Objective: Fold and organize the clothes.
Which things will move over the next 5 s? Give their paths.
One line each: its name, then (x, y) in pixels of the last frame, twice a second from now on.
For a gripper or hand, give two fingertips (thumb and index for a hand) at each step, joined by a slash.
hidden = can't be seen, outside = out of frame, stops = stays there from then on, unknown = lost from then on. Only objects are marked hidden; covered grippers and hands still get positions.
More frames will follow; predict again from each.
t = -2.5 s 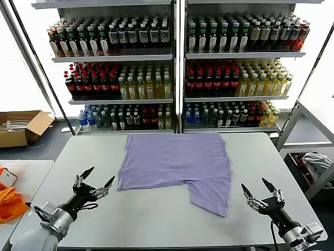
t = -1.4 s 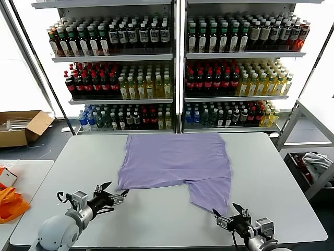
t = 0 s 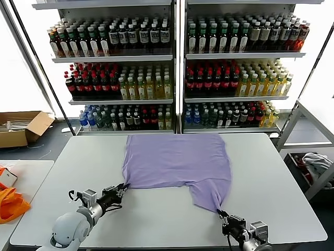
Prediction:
purple T-shirt: (180, 165) (179, 170) (178, 175) (176, 186) (175, 178) (175, 169) (174, 167) (174, 168) (173, 171) (173, 174) (172, 179)
robot's left gripper: (127, 186)/(129, 187) (124, 187)/(125, 188) (121, 198)/(122, 198) (114, 211)/(115, 212) (115, 192)/(116, 193) (118, 172)/(119, 172) (112, 167)/(118, 169) (105, 176)/(121, 179) (110, 183)/(123, 185) (115, 187)/(117, 187) (111, 203)/(112, 203)
robot's right gripper: (218, 212)/(216, 213) (222, 216)/(221, 216) (228, 235)/(227, 236) (227, 234)/(225, 235) (224, 190)/(223, 190) (217, 162)/(215, 162) (219, 157)/(209, 159) (231, 179)/(212, 182) (227, 191)/(217, 192) (223, 195)/(222, 195) (225, 207)/(223, 207)

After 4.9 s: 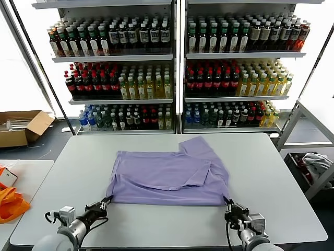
purple T-shirt: (173, 177) (169, 188) (167, 195) (167, 195) (167, 195) (167, 195) (167, 195) (167, 196) (166, 201) (165, 206) (164, 210)
human hand: outside outside outside outside (329, 145)/(321, 146) (331, 150)/(325, 152) outside outside outside outside outside
robot's left gripper: (112, 198)/(114, 198) (100, 217)/(102, 217) (81, 208)/(96, 210) (91, 182)/(110, 188) (101, 166)/(117, 171) (105, 165)/(120, 169) (113, 169)/(120, 171) (117, 166)/(118, 166) (112, 164)/(113, 164) (108, 189)/(109, 190) (94, 193)/(103, 197)
robot's right gripper: (225, 203)/(223, 203) (226, 219)/(221, 220) (242, 197)/(224, 200) (224, 160)/(207, 164) (211, 148)/(196, 152) (203, 151)/(190, 155) (197, 153)/(193, 155) (196, 149)/(195, 149) (204, 155)/(203, 155) (214, 183)/(213, 183) (228, 190)/(218, 193)

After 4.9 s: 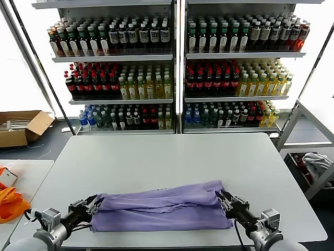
purple T-shirt: (164, 210) (164, 210) (164, 210) (163, 210) (132, 205) (96, 199) (105, 200) (115, 203) stops
robot's left gripper: (98, 195)/(105, 197) (86, 200)/(106, 203) (92, 208)/(112, 205) (102, 211)/(109, 209) (69, 188)/(70, 188) (31, 163)/(33, 163) (101, 166)/(102, 166) (140, 189)/(144, 191) (121, 180)/(136, 184) (84, 181)/(104, 184) (86, 192)/(103, 194)
robot's right gripper: (223, 192)/(216, 194) (252, 187)/(231, 190) (264, 189)/(242, 191) (265, 189)/(242, 190) (263, 187)/(240, 189) (265, 187)/(242, 189) (268, 185)/(244, 187) (268, 184)/(244, 186) (265, 184)/(241, 186) (263, 184)/(240, 186) (262, 183)/(238, 186)

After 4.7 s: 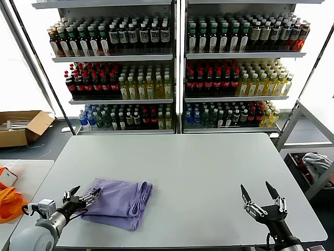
purple T-shirt: (114, 203) (113, 203) (101, 200) (48, 188) (51, 184) (80, 186) (112, 189) (131, 191) (134, 192) (136, 193) (139, 194)
robot's left gripper: (82, 185)/(101, 187) (89, 194)/(102, 195) (82, 191)/(84, 191) (20, 171)/(22, 171) (43, 164)/(45, 163) (107, 178)/(108, 177) (149, 189)/(150, 189) (157, 180)/(161, 179) (126, 169)/(139, 165) (109, 170)/(125, 165) (104, 171)/(120, 166)
robot's right gripper: (263, 183)/(239, 186) (262, 183)/(238, 185) (261, 179)/(237, 182) (259, 178)/(236, 181) (262, 179)/(239, 182) (258, 182)/(236, 185) (249, 179)/(227, 183) (231, 178)/(209, 181) (197, 184)/(177, 188) (172, 195)/(156, 199) (162, 198)/(157, 200)

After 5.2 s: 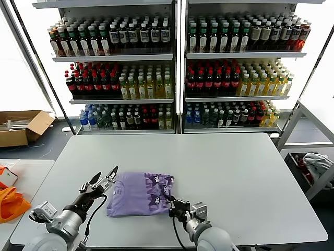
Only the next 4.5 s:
purple T-shirt: (140, 194) (151, 194) (163, 194) (169, 193) stops
robot's left gripper: (103, 172)/(118, 167) (106, 172)/(121, 167) (107, 173)/(122, 168) (106, 175)/(122, 171) (108, 175)/(124, 170) (105, 175)/(121, 170) (100, 170)/(117, 166) (87, 161)/(104, 159) (74, 160)/(93, 160) (68, 159)/(90, 162)
robot's right gripper: (166, 197)/(164, 198) (198, 192)/(193, 194) (209, 174)/(192, 181) (194, 187)/(175, 192) (184, 174)/(163, 178) (167, 180)/(148, 187) (177, 163)/(156, 169) (233, 161)/(211, 163) (266, 169)/(243, 170) (272, 172)/(248, 175)

